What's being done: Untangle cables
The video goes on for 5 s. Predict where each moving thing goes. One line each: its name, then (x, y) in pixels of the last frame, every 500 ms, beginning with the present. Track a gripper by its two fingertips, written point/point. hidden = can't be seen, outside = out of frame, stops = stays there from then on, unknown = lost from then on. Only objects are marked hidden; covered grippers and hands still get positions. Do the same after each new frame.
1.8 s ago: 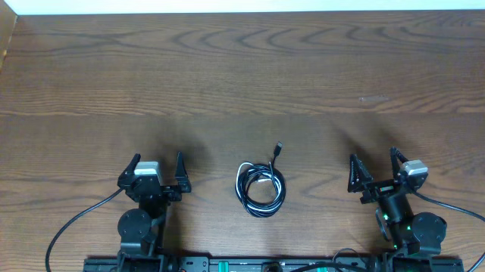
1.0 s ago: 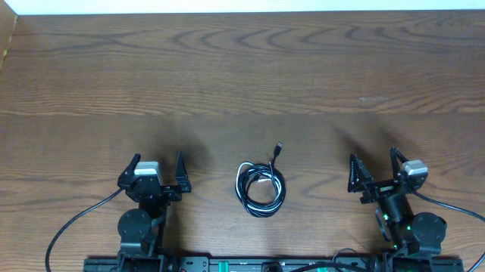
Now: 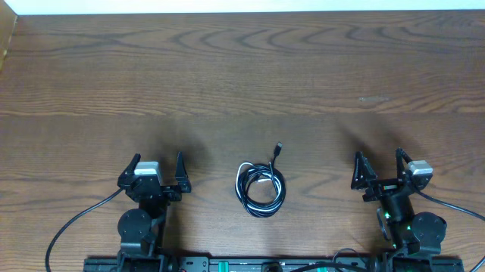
black cable: (261, 187) (261, 187) (261, 187) (261, 187) (261, 187) (261, 187) (262, 188) (263, 184) (258, 149) (252, 114) (255, 92)
white cable: (259, 187) (259, 187) (259, 187) (259, 187) (259, 187) (259, 187) (260, 187) (261, 184) (256, 150) (251, 117) (255, 96)
robot's left gripper: (140, 155)/(180, 154) (144, 153)/(183, 153) (156, 125)/(195, 125) (185, 139)/(214, 140) (187, 135)/(213, 132) (174, 135)/(202, 132) (173, 138)/(200, 135) (173, 139)/(200, 136) (184, 139)/(193, 138) (199, 121)/(213, 122) (208, 101)/(226, 103)
robot's right gripper: (358, 152)/(395, 150) (364, 145)/(404, 142) (345, 121)/(382, 121) (304, 121)/(337, 116) (273, 157)/(304, 152) (273, 182)/(298, 180) (270, 191)/(282, 189) (284, 201)/(285, 200) (276, 161)/(276, 161) (269, 108)/(269, 108) (280, 89)/(280, 89)

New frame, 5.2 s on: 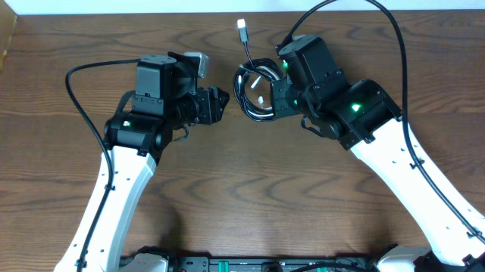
black cable: (258, 86) (258, 92) (261, 100) (276, 87) (302, 74) (314, 62) (309, 68) (292, 86) (275, 102) (263, 105) (256, 94)
white cable: (258, 91) (258, 97) (262, 104) (278, 95) (301, 90) (305, 83) (297, 92) (296, 102) (296, 111) (280, 116) (267, 110)
robot's left gripper: (208, 94)/(228, 96) (222, 92)/(240, 93) (250, 103)/(253, 103) (237, 112)/(239, 112) (228, 114)/(230, 114) (213, 120)/(214, 120) (208, 108)/(210, 108) (229, 99)/(254, 100) (239, 90)/(263, 99) (241, 74)/(249, 77) (239, 73)/(241, 73)
robot's right gripper: (281, 87)/(281, 87) (279, 92)/(279, 92) (267, 92)/(267, 92) (288, 74)/(288, 74) (336, 46)/(336, 46) outside (353, 36)/(353, 36) (304, 64)/(304, 64) (291, 65)/(291, 65) (275, 77)/(275, 77) (278, 91)/(316, 76)

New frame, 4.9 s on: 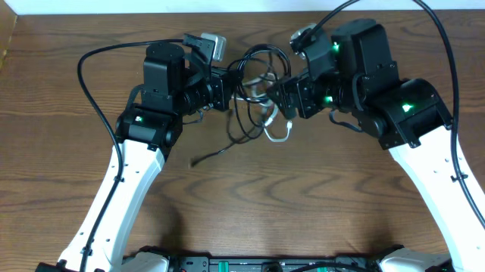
black cable: (255, 94) (261, 94) (235, 140) (226, 155) (226, 155) (226, 155) (226, 155) (226, 155) (226, 155) (229, 156) (230, 150)
white cable: (271, 112) (252, 105) (255, 103) (256, 103) (256, 103) (256, 103) (256, 103) (256, 103) (255, 104) (263, 110) (264, 104)
robot's left gripper: (240, 73)/(241, 73) (253, 65)/(254, 66) (197, 99)/(206, 97) (177, 106)/(199, 102) (174, 112)/(198, 109) (174, 117)/(198, 114) stops
robot's right gripper: (270, 91)/(304, 75) (294, 89)/(338, 77) (302, 94)/(346, 83) (284, 85)/(326, 73) (262, 93)/(284, 79) (262, 108)/(277, 97) (253, 111)/(264, 102) (249, 113)/(257, 106) (256, 108)/(260, 106) (262, 115)/(262, 115) (264, 45)/(264, 45)

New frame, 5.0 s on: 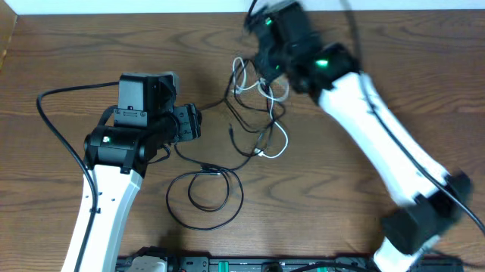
white cable: (264, 104) (264, 108) (264, 108) (264, 108) (264, 108) (264, 108) (271, 90) (281, 68) (313, 52) (381, 67) (397, 63)
robot's left gripper: (177, 119)/(200, 116) (177, 119)/(200, 116) (175, 119)/(202, 116) (179, 118)/(205, 116) (179, 119)/(205, 117) (179, 119)/(205, 117) (183, 118)/(208, 116) (192, 115)/(217, 113) (212, 116)/(235, 117) (218, 114)/(241, 116) (218, 115)/(241, 118)
robot's right gripper: (264, 45)/(264, 45) (284, 32)/(284, 32) (266, 103)/(290, 82) (265, 102)/(276, 92) (262, 105)/(269, 99) (267, 102)/(267, 102) (268, 64)/(268, 64) (291, 28)/(291, 28) (344, 6)/(344, 6) outside outside

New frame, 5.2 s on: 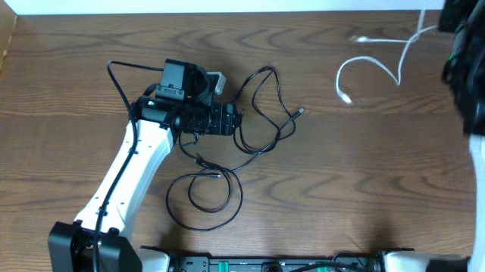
black cable: (233, 151) (233, 151) (233, 151) (233, 151) (233, 151) (233, 151) (233, 151) (233, 151) (233, 151) (235, 148) (240, 133)
robot's left gripper: (218, 118)/(240, 120) (217, 119)/(240, 121) (216, 127)/(239, 129) (216, 128)/(239, 130) (216, 128)/(239, 130) (216, 126)/(239, 128) (203, 113)/(229, 110) (159, 119)/(181, 107) (160, 129)/(185, 121) stops
robot's right gripper: outside outside outside outside outside outside (372, 55)/(409, 51) (291, 89)/(318, 70) (237, 97)/(264, 84) (251, 90)/(251, 90) (280, 22)/(280, 22)

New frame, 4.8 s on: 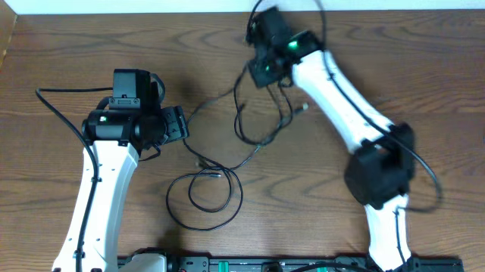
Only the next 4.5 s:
black cable: (236, 146) (245, 121) (248, 121) (251, 123) (250, 124) (253, 126) (230, 134) (215, 137) (228, 135) (228, 131)
robot's left gripper: (160, 131)/(186, 124) (159, 128)/(187, 120) (209, 91)/(236, 100) (239, 86)/(264, 100) (248, 68)/(269, 78) (271, 80)/(272, 81) (216, 92)/(217, 92) (188, 77)/(189, 78) (210, 79)/(210, 81) (211, 70)/(212, 71)
robot's right gripper: (262, 68)/(262, 68) outside outside (283, 10)/(283, 10) (281, 22)/(281, 22) (292, 20)/(292, 20) outside outside (371, 13)/(371, 13) (303, 63)/(318, 51)

